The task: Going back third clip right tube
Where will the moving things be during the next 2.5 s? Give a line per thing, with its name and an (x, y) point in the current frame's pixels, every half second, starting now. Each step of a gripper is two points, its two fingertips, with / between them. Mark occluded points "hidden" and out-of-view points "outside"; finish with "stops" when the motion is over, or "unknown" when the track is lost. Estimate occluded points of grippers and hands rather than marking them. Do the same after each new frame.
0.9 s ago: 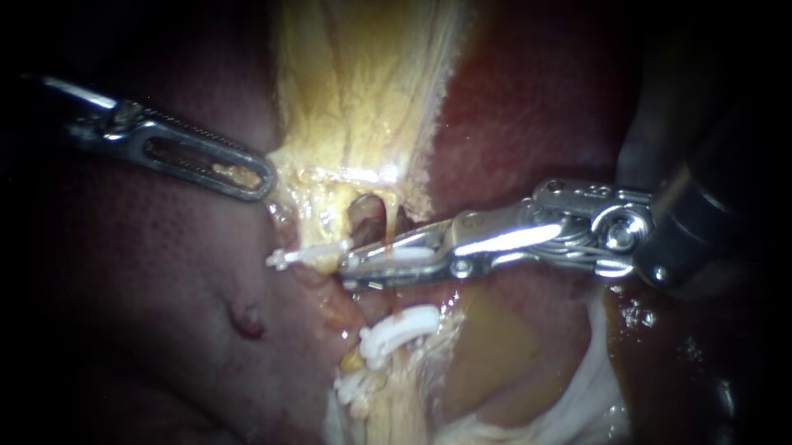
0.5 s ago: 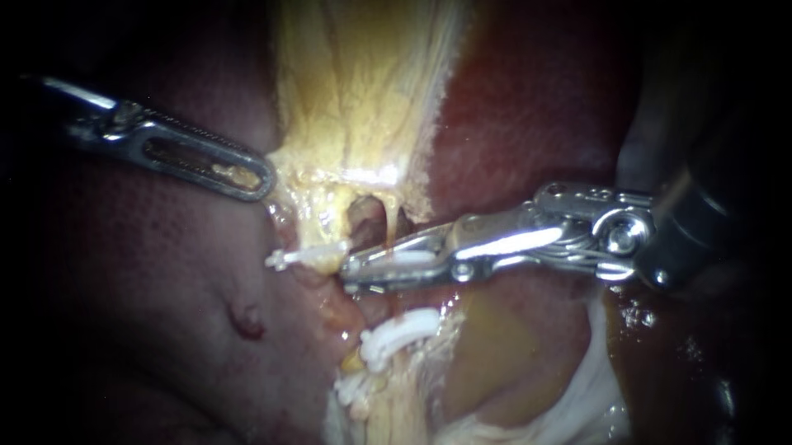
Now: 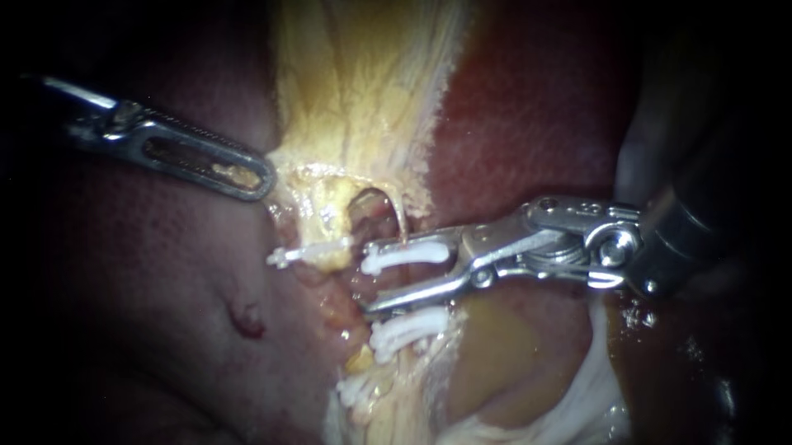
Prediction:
white surgical clip: (406, 256) (392, 244) (391, 244) (394, 243) (403, 243) (412, 244)
yellow gallbladder: (359, 108) (359, 106) (357, 106) (359, 108) (368, 110) (377, 111)
left gripper: (271, 180)/(267, 187) (270, 180)/(266, 187) (266, 182)/(263, 188) (271, 183)/(267, 189) (298, 191)/(294, 197) (329, 203)/(325, 209)
right gripper: (368, 246)/(365, 309) (392, 219)/(375, 287) (433, 210)/(429, 284) (464, 206)/(467, 284) (482, 207)/(486, 285) (486, 209)/(490, 287)

